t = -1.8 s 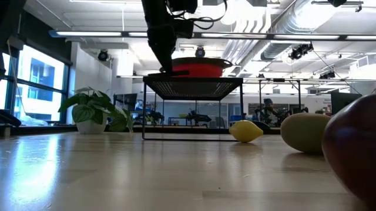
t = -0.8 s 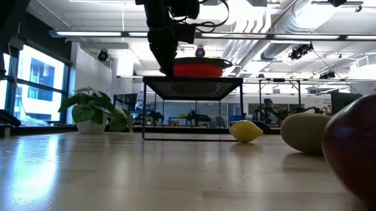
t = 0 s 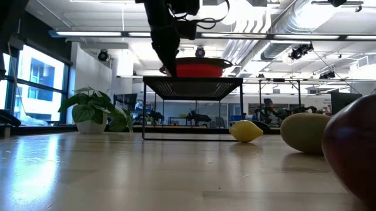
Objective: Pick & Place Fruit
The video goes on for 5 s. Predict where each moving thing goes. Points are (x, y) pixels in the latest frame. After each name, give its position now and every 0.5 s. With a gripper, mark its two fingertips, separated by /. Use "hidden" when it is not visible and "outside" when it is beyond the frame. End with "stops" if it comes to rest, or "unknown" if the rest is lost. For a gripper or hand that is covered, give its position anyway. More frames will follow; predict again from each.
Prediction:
robot's left gripper: (174, 78)/(174, 77) (170, 62)/(172, 59) (184, 37)/(184, 33) (190, 23)/(190, 22) outside outside (153, 7)/(153, 7) outside outside outside outside
robot's right gripper: outside outside outside outside outside outside outside outside (264, 6)/(264, 6) (251, 3)/(251, 3) (235, 8)/(235, 8)

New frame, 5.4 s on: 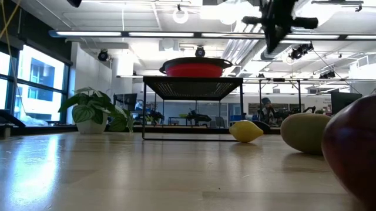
robot's right gripper: (269, 54)/(269, 54) (283, 71)/(283, 71) (284, 92)/(284, 92) (281, 104)/(281, 104) (288, 113)/(296, 112) (291, 113)/(303, 111) (294, 127)/(307, 125) (290, 126)/(303, 125) (286, 125)/(299, 124) (283, 130)/(298, 128) (279, 130)/(292, 129)

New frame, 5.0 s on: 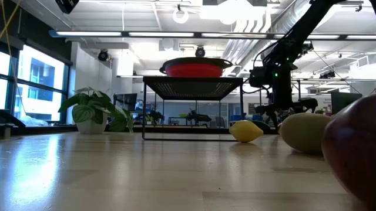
small yellow fruit: (284, 129) (272, 129) (265, 129) (262, 128) (261, 126) (256, 94) (243, 47) (231, 17) (211, 3) (196, 24) (187, 43)
robot's right gripper: (279, 130)/(292, 129) (266, 131)/(279, 132) (257, 131)/(269, 132) (256, 130)/(267, 131) (255, 128)/(266, 129) (250, 97)/(261, 100) (238, 43)/(245, 51) (224, 9)/(229, 20) outside/(212, 2) (185, 14)/(193, 22) (182, 50)/(189, 55)

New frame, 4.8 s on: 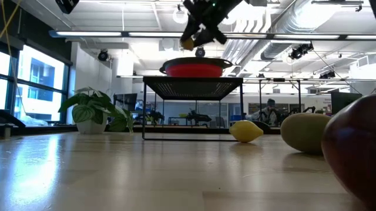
robot's right gripper: (183, 40)/(190, 46) (184, 63)/(191, 66) (186, 66)/(192, 69) (185, 66)/(191, 69) (186, 76)/(191, 77) (182, 74)/(188, 76) (182, 69)/(190, 70) (192, 17)/(198, 22) outside/(224, 2) outside/(252, 4) outside

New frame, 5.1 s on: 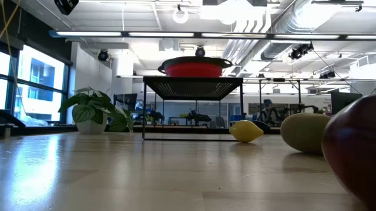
green mango: (309, 134) (309, 134) (309, 134) (309, 134) (309, 134) (309, 134) (309, 133) (308, 133) (308, 133) (303, 132) (298, 131)
robot's left gripper: outside outside outside (85, 1)/(85, 1) (85, 3)/(85, 3) (87, 6)/(87, 6) stops
robot's right gripper: outside (284, 28)/(304, 37) (280, 56)/(299, 61) (308, 47)/(331, 51) (310, 45)/(336, 50) (293, 94)/(311, 98) (298, 104)/(316, 104) (293, 121)/(321, 120) (287, 142)/(313, 141) (290, 143)/(313, 142) (297, 143)/(316, 143)

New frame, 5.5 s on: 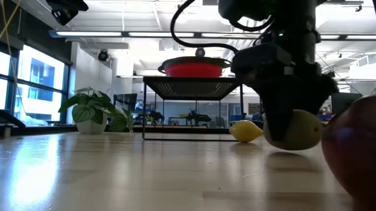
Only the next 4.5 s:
green mango: (293, 130) (208, 90) hidden hidden hidden hidden (159, 13) (175, 34) (187, 52) (188, 55)
robot's left gripper: (88, 9)/(88, 9) (88, 9)/(88, 9) (88, 9)/(88, 9) (87, 9)/(87, 9) (84, 13)/(84, 13) (88, 16)/(88, 16) (95, 22)/(95, 22) stops
robot's right gripper: (277, 140)/(295, 141) (189, 96)/(209, 118) (126, 4)/(136, 42) outside outside outside (153, 13)/(162, 27) (171, 38)/(181, 47) (179, 50)/(189, 56) (178, 57)/(186, 62)

